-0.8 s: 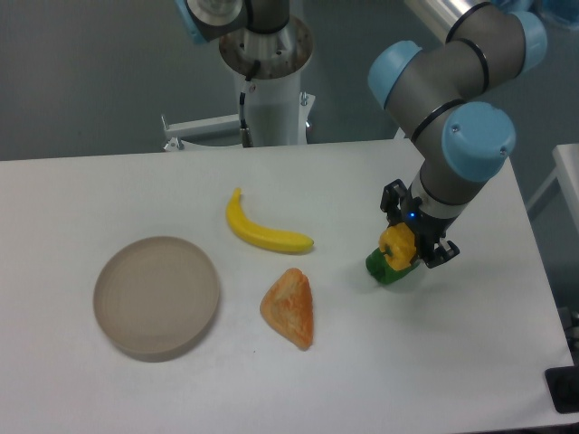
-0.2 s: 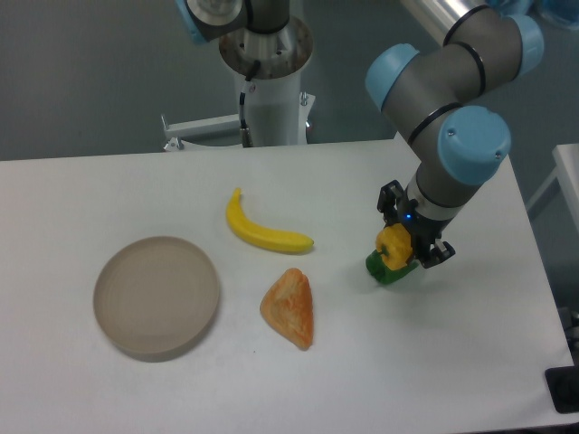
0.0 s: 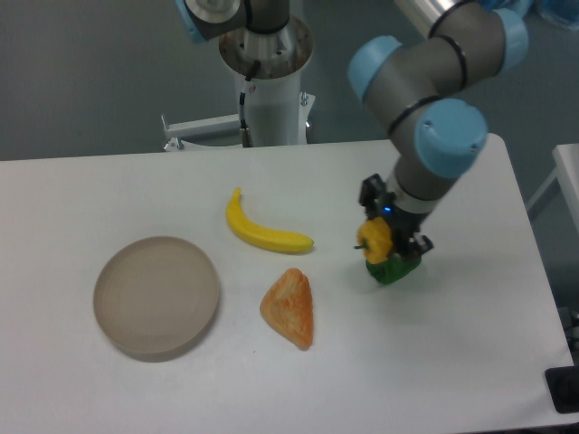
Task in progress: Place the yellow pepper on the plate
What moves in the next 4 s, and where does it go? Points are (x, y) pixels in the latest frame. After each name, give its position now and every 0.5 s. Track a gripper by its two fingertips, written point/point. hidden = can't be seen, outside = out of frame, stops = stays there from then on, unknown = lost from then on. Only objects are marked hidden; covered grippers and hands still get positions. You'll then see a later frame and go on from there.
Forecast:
yellow pepper: (376, 239) (247, 235) (211, 258) (176, 280) (164, 287) stops
gripper: (386, 245)/(378, 234) (262, 239)/(255, 229) (185, 269)/(177, 259) (168, 292)/(154, 277) (173, 298)/(140, 264) (211, 294)/(176, 262) (306, 264)/(273, 226) (390, 248)/(359, 208) (415, 258)/(384, 217)

